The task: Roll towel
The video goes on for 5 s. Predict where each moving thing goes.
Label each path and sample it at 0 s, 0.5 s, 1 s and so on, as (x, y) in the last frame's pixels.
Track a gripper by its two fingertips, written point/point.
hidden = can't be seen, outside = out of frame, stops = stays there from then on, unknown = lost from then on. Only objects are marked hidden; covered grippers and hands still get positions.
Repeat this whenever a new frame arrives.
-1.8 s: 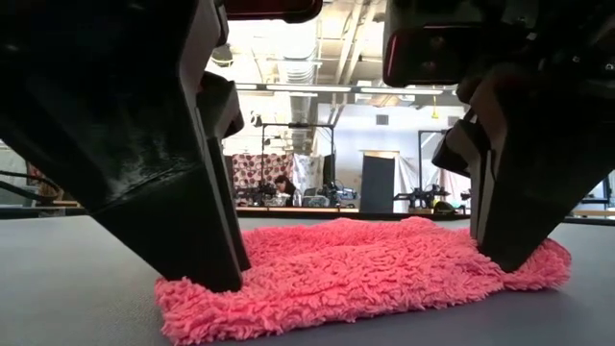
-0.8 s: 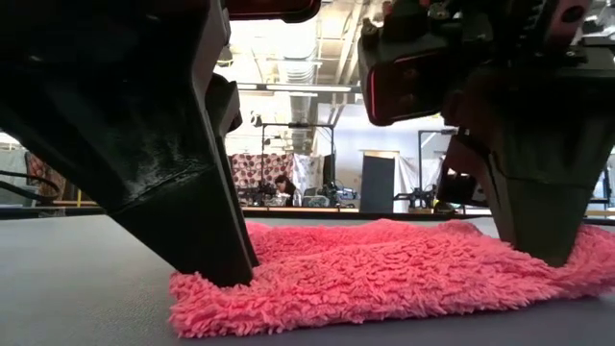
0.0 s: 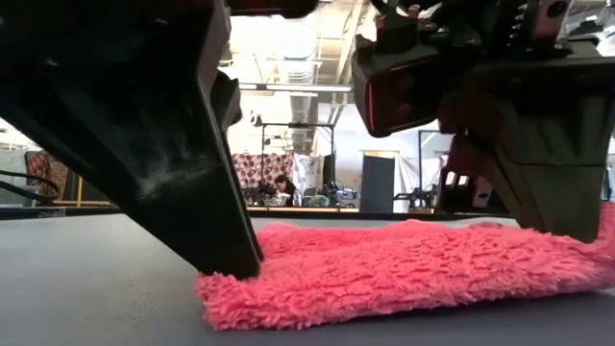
pink fluffy towel: (407, 270) (415, 268) (423, 267) (430, 265) (430, 268) (434, 273) (434, 272) (429, 267) (421, 258) (378, 254) (384, 248)
left gripper: (242, 278)/(256, 262) (241, 261)/(266, 240) (241, 245)/(277, 218) (240, 229)/(288, 195) (276, 253)/(311, 222) (306, 316)/(324, 270) (319, 333)/(320, 286) (306, 302)/(298, 272) (280, 253)/(269, 242) (276, 255)/(261, 243) (286, 249)/(267, 240)
right gripper: (583, 243)/(538, 235) (583, 250)/(539, 239) (582, 257)/(540, 243) (581, 264)/(541, 246) (581, 264)/(541, 246) (580, 264)/(539, 246) (576, 265)/(536, 246) (570, 265)/(530, 245) (561, 263)/(523, 244) (506, 224)/(475, 220) (529, 145)/(475, 176)

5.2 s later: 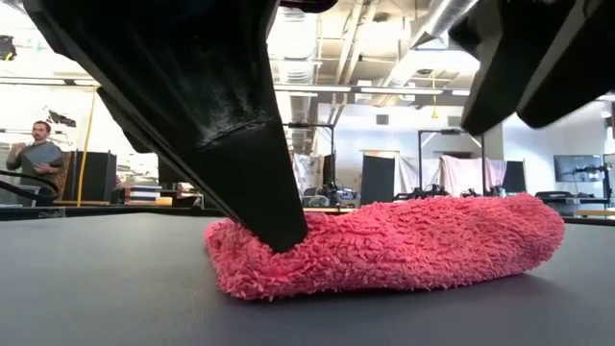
pink fluffy towel: (384, 248) (384, 246) (389, 244) (377, 248) (386, 252) (430, 256) (463, 253) (452, 210) (449, 263) (434, 268) (410, 269)
left gripper: (287, 250)/(268, 241) (296, 246)/(273, 235) (336, 224)/(304, 212) (333, 228)/(301, 217) (338, 227)/(304, 217) (357, 217)/(316, 211) (383, 193)/(331, 190) (397, 115)/(344, 121) (329, 260)/(265, 270) (352, 263)/(281, 273) (347, 268)/(277, 280)
right gripper: (533, 125)/(474, 133) (546, 170)/(484, 164) (584, 284)/(519, 229) (534, 277)/(501, 237) (504, 273)/(490, 242) outside outside outside (594, 209)/(563, 191) (551, 228)/(522, 206) (530, 230)/(497, 208)

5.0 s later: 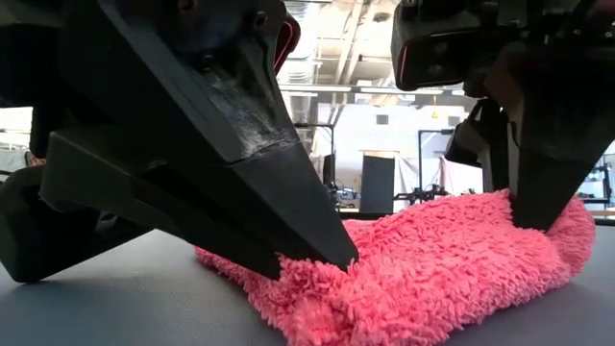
pink fluffy towel: (410, 269) (404, 258) (404, 258) (402, 258) (396, 261) (386, 269) (384, 274) (385, 273) (378, 257) (374, 217) (373, 210)
left gripper: (347, 268)/(277, 280) (337, 278)/(263, 288) (340, 276)/(266, 286) (344, 275)/(270, 286) (343, 278)/(267, 288) (342, 279)/(266, 289) (342, 278)/(266, 289) (348, 267)/(274, 278) (353, 211)/(288, 223) (360, 78)/(330, 82) (255, 86)/(237, 137)
right gripper: (530, 230)/(497, 208) (499, 104)/(461, 126) (613, 139)/(546, 145) (591, 207)/(516, 198) (557, 189)/(490, 182) (524, 207)/(469, 195) (540, 238)/(487, 214) (564, 269)/(510, 233) (532, 259)/(504, 233) stops

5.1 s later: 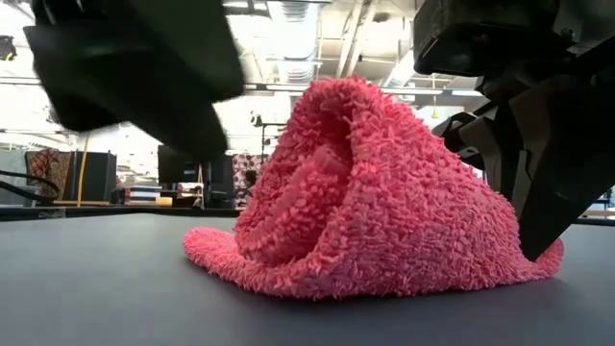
pink fluffy towel: (373, 210) (373, 210) (373, 210) (373, 228) (374, 251) (378, 263) (387, 258) (396, 254) (416, 244) (429, 236) (422, 238)
left gripper: (229, 94)/(211, 158) outside outside outside outside (322, 271)/(301, 256) (334, 247)/(304, 235) (346, 223)/(306, 214) (366, 192)/(317, 184) (407, 170)/(338, 162) (446, 173)/(350, 168)
right gripper: (531, 259)/(504, 235) (531, 259)/(504, 235) (530, 259)/(503, 235) (529, 259)/(502, 235) (528, 259)/(501, 235) (534, 261)/(507, 235) (552, 263)/(522, 236) (569, 266)/(538, 238) (581, 267)/(548, 238) outside outside

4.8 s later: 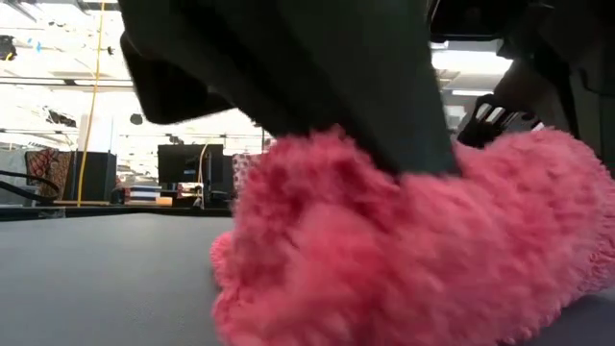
pink fluffy towel: (415, 244) (432, 230) (432, 198) (389, 173) (336, 203) (315, 241) (313, 266) (313, 287) (314, 286) (311, 280) (309, 274)
left gripper: (437, 187)/(346, 183) (458, 151)/(355, 147) (471, 130)/(360, 125) outside outside (191, 158)/(127, 175) (158, 219)/(90, 232) (127, 280)/(56, 289) (120, 299)/(49, 309) (128, 294)/(55, 305) (136, 289)/(60, 300)
right gripper: outside outside outside outside (547, 174)/(518, 171) (507, 189)/(479, 184) (526, 224)/(492, 214) (530, 246)/(494, 233) (519, 211)/(482, 207) (528, 161)/(482, 170) (537, 112)/(482, 134)

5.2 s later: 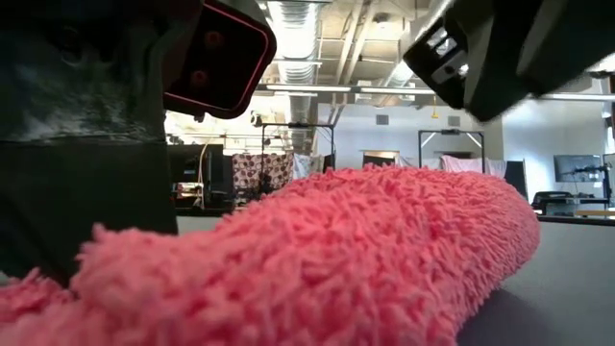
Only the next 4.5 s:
pink fluffy towel: (307, 271) (307, 272) (304, 272) (301, 271) (306, 270) (301, 242) (291, 210) (285, 230) (279, 250) (304, 249)
left gripper: (139, 286)/(62, 298) (141, 286)/(65, 298) (147, 281)/(74, 296) (165, 273)/(93, 289) (168, 280)/(93, 295) (147, 236)/(68, 251) (119, 181)/(32, 195) (154, 199)/(65, 214) (188, 218)/(97, 233) (225, 222)/(145, 235)
right gripper: (540, 92)/(481, 119) (522, 196)/(475, 196) (518, 222)/(471, 213) (515, 268)/(470, 242) (519, 277)/(473, 246) (519, 277)/(473, 246) (515, 275)/(470, 245) (504, 271)/(463, 243) (493, 267)/(455, 241) (478, 264)/(449, 241)

